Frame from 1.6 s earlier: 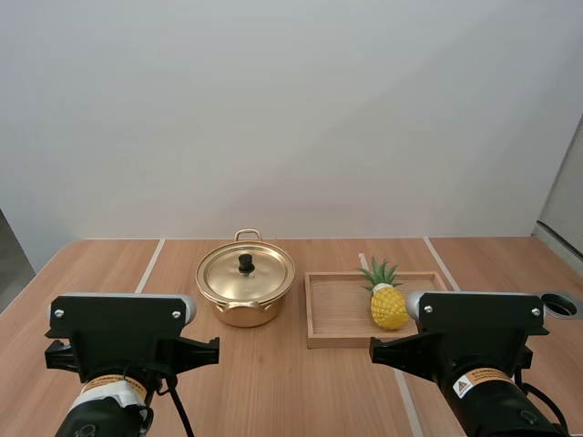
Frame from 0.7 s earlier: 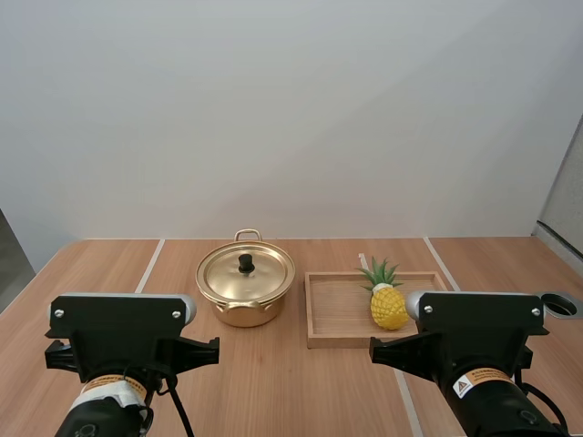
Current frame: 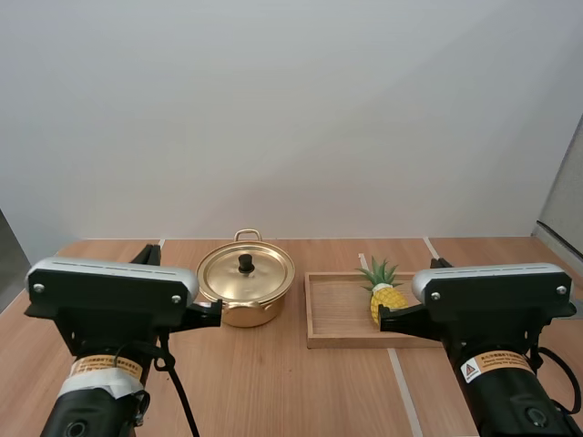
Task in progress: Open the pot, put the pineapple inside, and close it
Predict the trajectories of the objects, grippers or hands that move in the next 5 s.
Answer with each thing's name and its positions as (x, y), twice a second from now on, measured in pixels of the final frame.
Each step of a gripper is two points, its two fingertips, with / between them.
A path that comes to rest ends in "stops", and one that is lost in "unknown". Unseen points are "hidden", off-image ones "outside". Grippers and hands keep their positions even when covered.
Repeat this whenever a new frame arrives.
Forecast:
gold pot lid with black knob: (246, 272) (246, 272) (246, 272) (246, 272) (246, 272) (246, 272) (246, 272) (246, 272) (246, 272) (246, 272) (246, 256)
robot's left gripper: (152, 251)/(152, 251) (100, 187)/(145, 189) (75, 196)/(156, 198) (73, 195)/(155, 208) (91, 117)/(168, 144) (210, 152)/(250, 180) (226, 209)/(257, 225) (228, 253)/(254, 265) (240, 259)/(262, 278) (243, 255)/(252, 262) (243, 253)/(253, 260)
robot's right gripper: (439, 266)/(439, 266) (434, 243)/(460, 243) (419, 238)/(483, 237) (425, 252)/(488, 232) (472, 200)/(547, 174) (459, 196)/(527, 174) (424, 207)/(488, 192) (422, 211)/(485, 197) stops

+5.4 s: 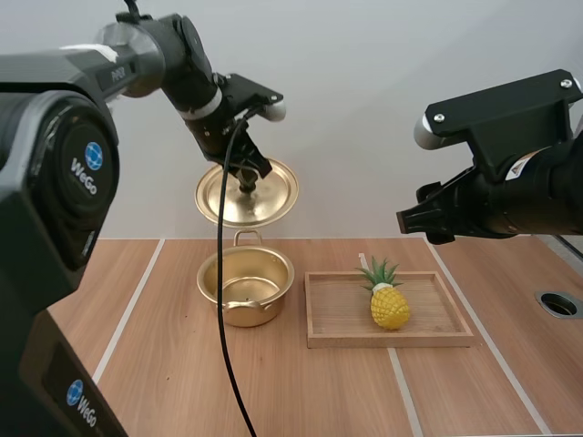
toy pineapple: (386, 297) (386, 297) (386, 297) (386, 297) (386, 297) (386, 297) (386, 296) (387, 294) (391, 255) (422, 125) (419, 80)
robot's left gripper: (242, 176)/(253, 183) outside/(255, 5) outside outside outside outside outside outside outside outside outside
robot's right gripper: (422, 214)/(485, 199) (422, 216)/(485, 200) (411, 205)/(474, 193) (401, 214)/(458, 204) (372, 245)/(417, 240) (364, 287)/(406, 284) (369, 303)/(409, 298) (370, 316)/(404, 310) (373, 285)/(406, 277) (398, 133)/(444, 125) (372, 96)/(419, 90)

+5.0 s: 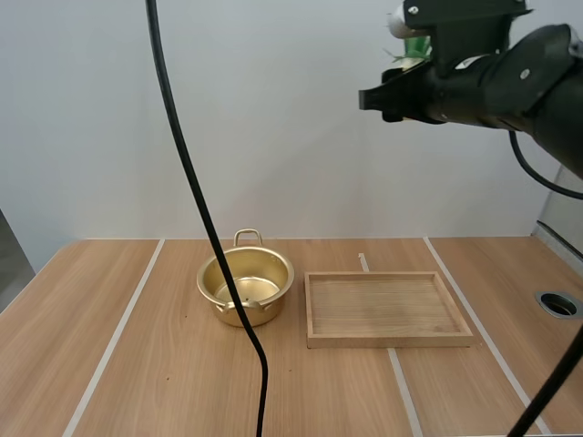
gold pot lid with black knob: hidden hidden hidden hidden hidden hidden hidden hidden (251, 109) (250, 144) (250, 186)
toy pineapple: (419, 80) (275, 162) (256, 222) (247, 265) (253, 275) stops
robot's left gripper: outside outside outside outside outside outside outside outside (239, 58)/(254, 68) (250, 133)/(262, 139) (253, 180)/(264, 187)
robot's right gripper: (372, 96)/(419, 90) (264, 171)/(295, 158) (251, 257)/(272, 241) (241, 291)/(259, 270) (252, 297)/(271, 277) (251, 276)/(273, 252) (293, 149)/(329, 129) (381, 87)/(431, 64) (427, 87)/(485, 61) (426, 95)/(485, 70) (426, 96)/(485, 71)

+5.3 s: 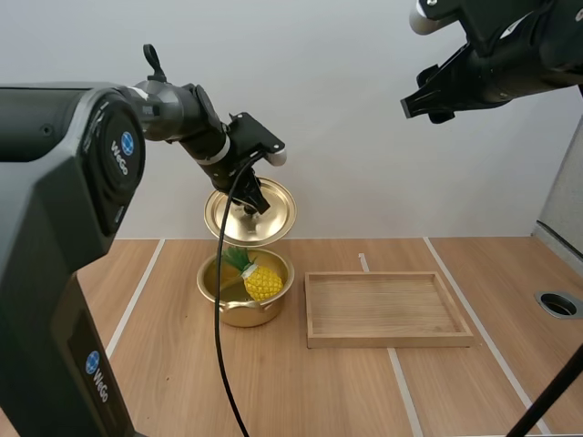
gold pot lid with black knob: (250, 212) (258, 205) (264, 208) (271, 210) (247, 249) (245, 268) (246, 272) stops
robot's left gripper: (251, 197)/(259, 206) (256, 182)/(264, 192) (258, 219)/(265, 229) (266, 195)/(274, 206) (243, 237)/(250, 246) (244, 256)/(252, 264) (242, 242)/(261, 261) (216, 130)/(254, 142) (147, 90)/(212, 114) (160, 34)/(256, 60) (69, 125)/(158, 138)
robot's right gripper: (426, 97)/(484, 72) (425, 102)/(483, 77) (424, 102)/(482, 77) (421, 99)/(479, 76) (421, 103)/(479, 79) (420, 109)/(477, 85) (418, 111)/(474, 88) (418, 130)/(475, 115) (417, 155)/(473, 152) (454, 82)/(521, 85) (460, 113)/(530, 115)

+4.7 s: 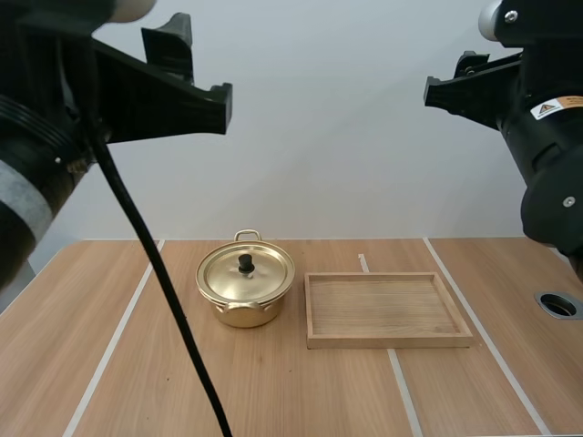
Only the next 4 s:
robot's left gripper: (73, 10)/(179, 30) (72, 207)/(150, 210) (108, 287)/(172, 285) (100, 310)/(163, 313) (96, 307)/(159, 313) (132, 315)/(172, 312) (153, 314)/(153, 313) (171, 311)/(171, 311) (172, 311)/(173, 311)
robot's right gripper: (467, 61)/(541, 63) (439, 177)/(503, 178) (416, 266)/(475, 263) (404, 306)/(459, 301) (391, 331)/(444, 327) (397, 329)/(450, 328) (418, 329)/(421, 329) stops

